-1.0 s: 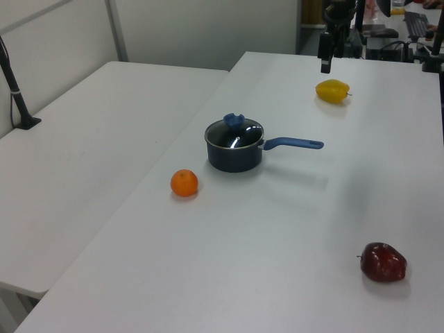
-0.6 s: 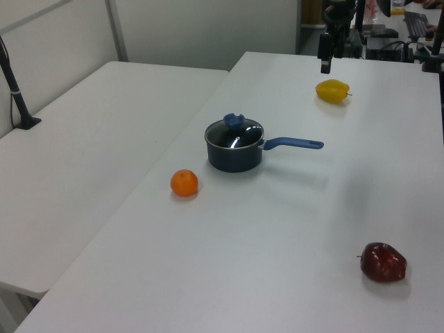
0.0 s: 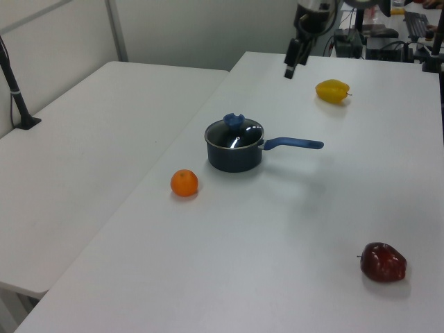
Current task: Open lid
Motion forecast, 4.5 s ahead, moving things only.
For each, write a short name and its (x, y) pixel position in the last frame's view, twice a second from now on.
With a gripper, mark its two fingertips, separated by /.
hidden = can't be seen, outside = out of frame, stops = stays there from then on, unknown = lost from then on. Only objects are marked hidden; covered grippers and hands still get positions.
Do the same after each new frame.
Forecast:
glass pot lid with blue knob: (234, 133) (234, 133) (234, 133) (234, 133) (234, 133) (233, 126) (256, 109) (303, 116) (313, 136) (312, 142)
robot gripper: (288, 78)/(288, 64) (245, 98)/(247, 85) (236, 122)/(238, 111) (233, 125)/(236, 115) (232, 126)/(234, 119) (231, 121)/(232, 115) (253, 103)/(254, 97) (299, 111)/(298, 105) (309, 131)/(307, 124) (310, 136)/(309, 127)

